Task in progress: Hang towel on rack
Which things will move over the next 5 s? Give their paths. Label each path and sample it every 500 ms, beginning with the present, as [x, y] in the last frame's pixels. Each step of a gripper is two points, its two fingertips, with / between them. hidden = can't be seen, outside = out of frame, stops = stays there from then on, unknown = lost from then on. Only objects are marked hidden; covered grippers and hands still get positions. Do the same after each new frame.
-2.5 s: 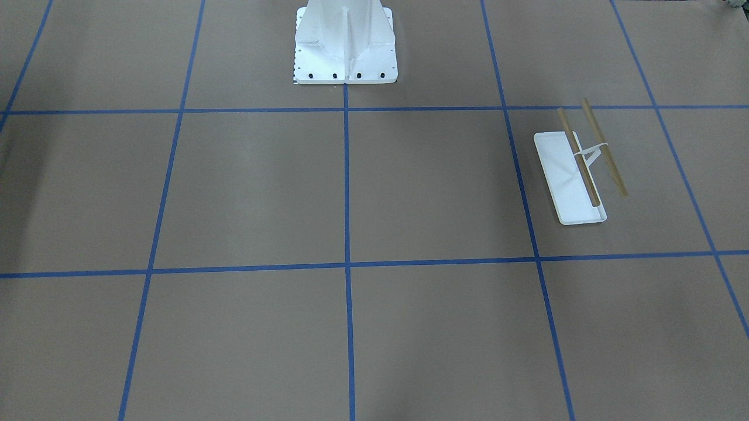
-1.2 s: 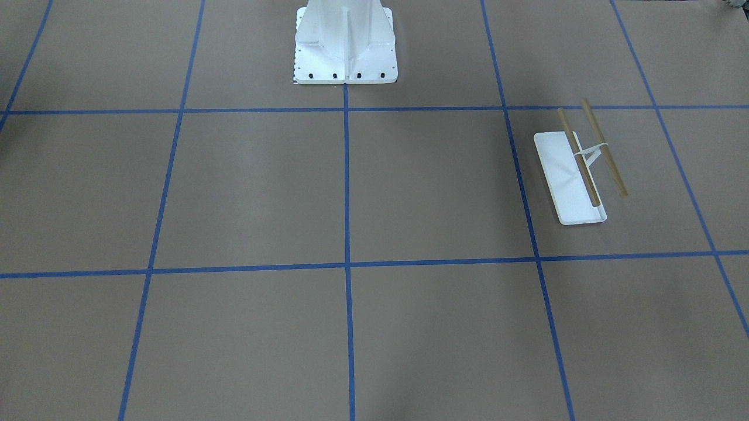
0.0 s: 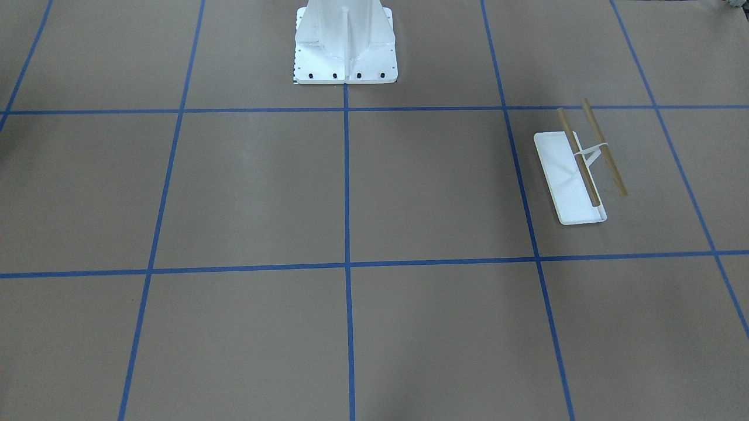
grey and blue towel: hidden hidden hidden hidden [6, 269] [65, 237] [165, 183] [202, 165] [234, 150] [261, 138] [264, 139]
robot's left gripper: outside outside outside outside outside [666, 186]/[627, 194] [504, 169]/[469, 187] [418, 167]/[389, 190] [361, 155]/[333, 177] [330, 133]/[301, 153] [306, 114]/[277, 132]
robot's right gripper: outside outside outside outside outside outside [143, 163]/[141, 163] [223, 115]/[221, 116] [243, 110]/[241, 110] [244, 115]/[242, 115] [245, 118]/[244, 119]

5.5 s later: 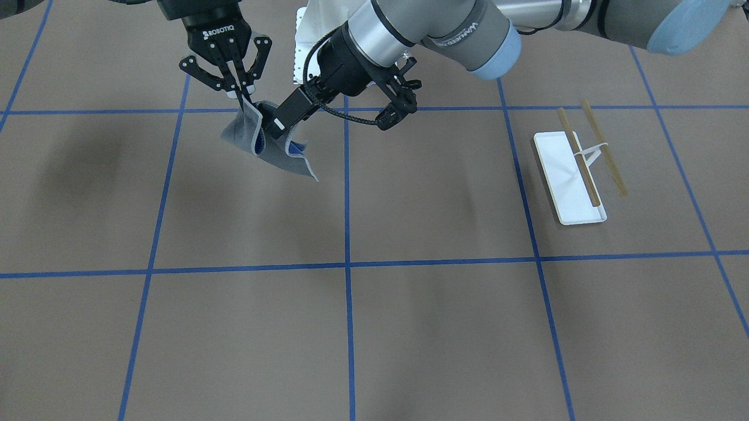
grey and blue towel: [267, 140] [295, 157] [322, 173] [371, 183] [439, 186] [504, 181] [568, 171] [583, 166] [595, 162] [597, 161] [586, 166]
robot's left gripper: [301, 115]/[272, 131] [286, 119]/[274, 126] [289, 130]/[289, 130] [373, 136]/[373, 137] [464, 147]/[464, 147] [550, 143]/[550, 144] [623, 133]/[623, 133] [658, 129]/[658, 129] [669, 135]/[669, 135] [676, 137]/[670, 138] [711, 143]/[687, 149]
robot's right gripper: [251, 113]/[249, 113] [252, 112]/[251, 112] [256, 101]/[237, 107] [204, 101]/[148, 113] [113, 131]/[44, 137] [74, 160]/[5, 164] [60, 165]/outside [57, 164]/outside [56, 164]/outside [47, 164]/outside [26, 164]/outside

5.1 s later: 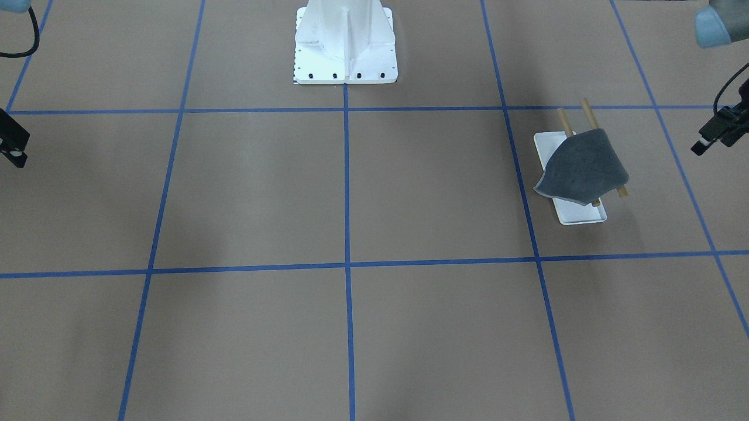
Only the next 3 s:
robot's left gripper: [721, 146]/[693, 152] outside/[731, 159] outside outside outside outside outside
robot's right gripper: [20, 164]/outside outside outside outside stops

